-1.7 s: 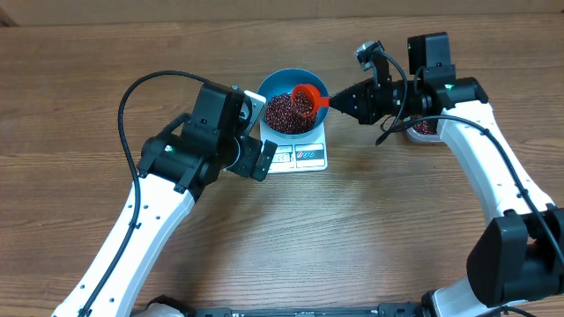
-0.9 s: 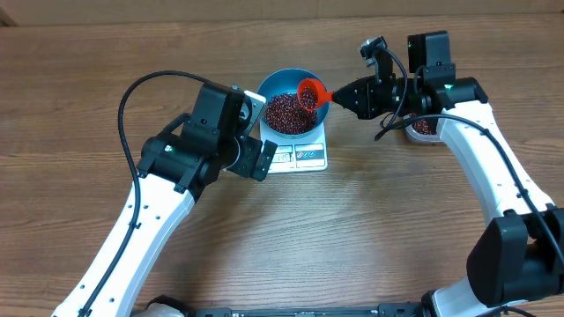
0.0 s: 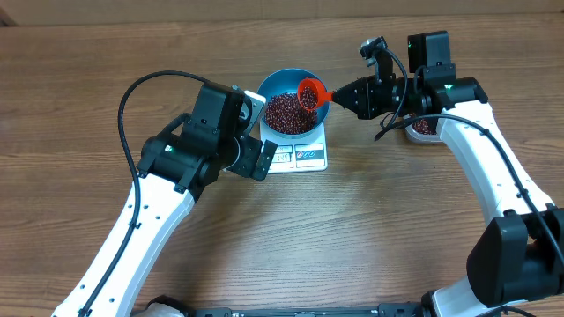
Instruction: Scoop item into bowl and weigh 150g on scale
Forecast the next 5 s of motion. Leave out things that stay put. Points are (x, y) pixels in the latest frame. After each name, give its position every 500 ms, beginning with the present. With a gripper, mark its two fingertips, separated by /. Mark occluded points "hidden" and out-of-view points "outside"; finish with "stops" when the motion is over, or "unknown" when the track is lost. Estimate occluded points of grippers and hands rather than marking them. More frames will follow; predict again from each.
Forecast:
red scoop with blue handle tip: (318, 94) (318, 96) (317, 97) (316, 99) (315, 99) (315, 100) (316, 100) (316, 100) (320, 97) (346, 82) (417, 85)
robot's right gripper: (337, 96)/(337, 96) (337, 96)/(337, 96) (337, 96)/(337, 96) (336, 99)/(336, 99) (335, 100)/(335, 100) (334, 102)/(334, 102) (336, 101)/(336, 101) (336, 101)/(336, 101) (333, 100)/(333, 100) (361, 87)/(361, 87) (448, 92)/(448, 92)

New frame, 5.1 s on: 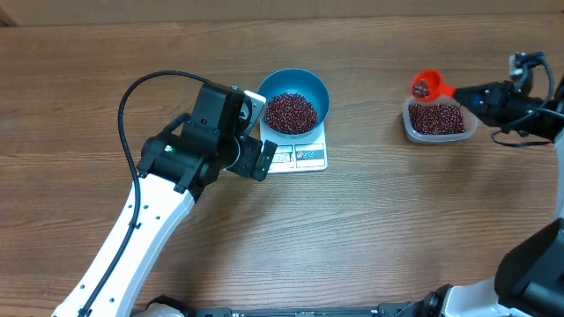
red scoop with blue handle tip: (434, 87) (464, 105) (455, 109) hidden hidden hidden hidden hidden (384, 114) (413, 112) (455, 110)
robot's right gripper: (457, 95)/(457, 95) (477, 109)/(477, 109) (458, 112)/(459, 112) (463, 114)/(463, 114) (464, 115)/(464, 115) (450, 112)/(450, 112) (449, 116)/(449, 116) (434, 114)/(434, 114) (406, 93)/(406, 93) (421, 107)/(421, 107) (466, 111)/(466, 112)

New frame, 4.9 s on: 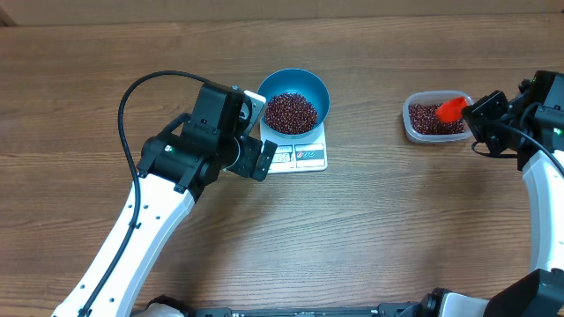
red scoop with blue handle tip: (457, 110) (451, 110) (441, 107) (436, 122) stops
robot's right gripper: (466, 113)/(466, 113) (461, 116)/(461, 116) (449, 105)/(461, 127) (444, 120)/(457, 146) (443, 135)/(460, 163) (444, 135)/(464, 160) (410, 124)/(444, 128) (359, 158)/(389, 141) (357, 157)/(387, 139) (353, 165)/(391, 143) (353, 165)/(391, 143)

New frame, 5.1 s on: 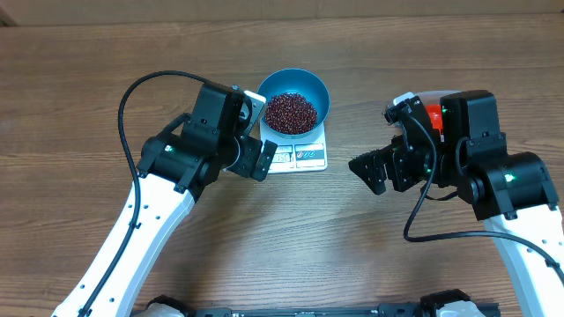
robot's right gripper: (353, 165)/(391, 143) (354, 165)/(391, 143) (354, 164)/(391, 143) (363, 162)/(405, 133) (366, 201)/(409, 170) (364, 201)/(408, 171) (378, 187)/(423, 172) stops

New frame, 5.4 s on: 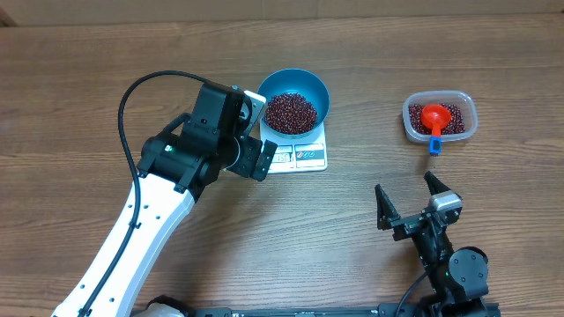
robot's left gripper: (226, 135)/(269, 153) (226, 135)/(269, 153) (226, 135)/(269, 153) (226, 135)/(269, 154) (226, 135)/(269, 153) (226, 135)/(269, 153) (226, 135)/(269, 154) (192, 148)/(245, 165) (176, 188)/(220, 189) (165, 188)/(201, 182) (156, 188)/(189, 177)

